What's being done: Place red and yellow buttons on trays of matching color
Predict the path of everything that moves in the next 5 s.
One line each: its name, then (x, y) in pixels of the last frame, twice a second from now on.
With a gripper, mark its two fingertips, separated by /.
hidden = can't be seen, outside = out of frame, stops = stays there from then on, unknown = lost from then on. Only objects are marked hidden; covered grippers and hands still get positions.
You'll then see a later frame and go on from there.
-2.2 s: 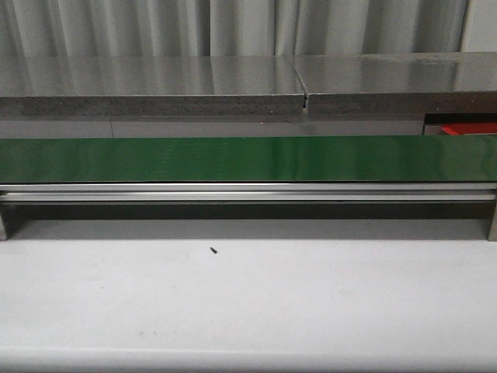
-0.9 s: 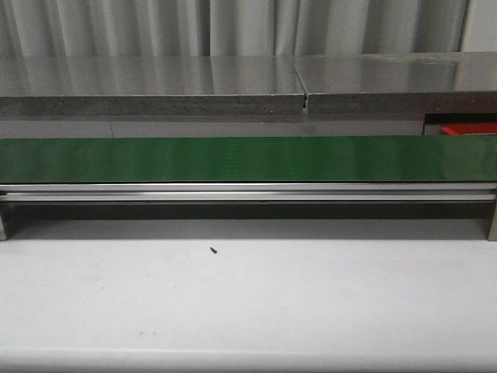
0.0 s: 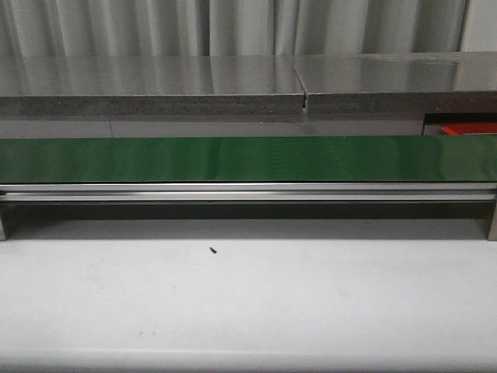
red push button: hidden hidden hidden hidden hidden hidden hidden hidden (1, 153) (5, 141) (22, 132)

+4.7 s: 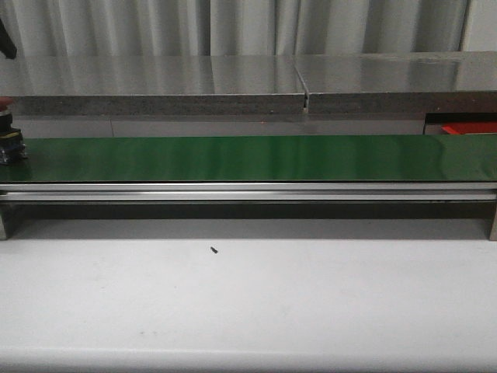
red push button: (8, 133) (31, 131) (57, 131) (83, 131) (109, 131) (137, 130) (163, 130) (188, 130) (215, 129) (244, 129) (272, 129)
yellow push button: hidden hidden hidden hidden hidden hidden hidden hidden hidden (1, 155) (8, 139)

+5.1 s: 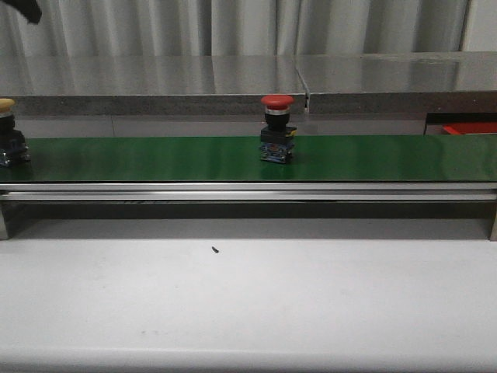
red push button: (277, 129) (306, 129) (333, 129) (363, 128) (390, 128) (419, 128) (442, 127) hidden hidden hidden hidden
yellow push button: (9, 135) (32, 133) (58, 133) (86, 132) (112, 132) (139, 132) (167, 132) (193, 131) (220, 131) (247, 131) (273, 131)
robot's left gripper: outside/(3, 5) outside outside outside outside stops
robot's right gripper: outside outside outside outside outside (474, 95)/outside (436, 113)/(479, 113) (495, 70)/outside outside outside outside

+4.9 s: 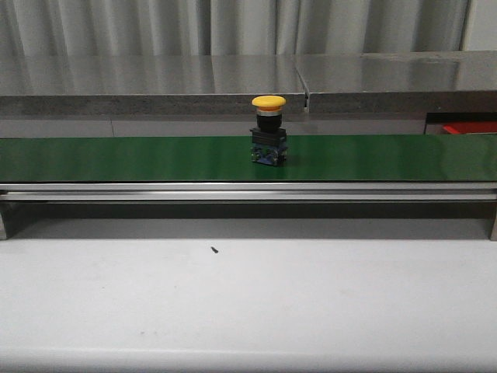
yellow push button: (269, 131) (293, 131) (323, 131) (352, 130) (380, 130) (418, 122) (480, 88) hidden hidden hidden hidden
robot's right gripper: outside outside outside (461, 102)/outside (400, 108)/(437, 106) (405, 130)/(427, 129) outside outside outside outside outside

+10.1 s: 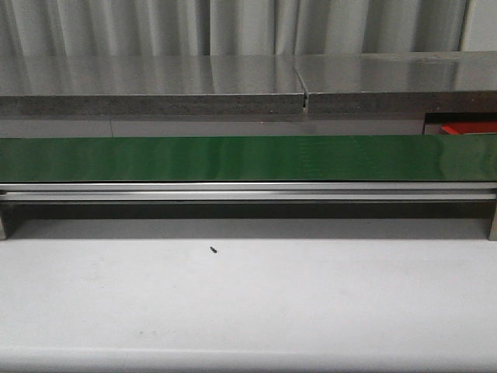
red push button: hidden hidden hidden (2, 148) (9, 136) (33, 133) (58, 133) (87, 133) (116, 132) (144, 132) (170, 132)

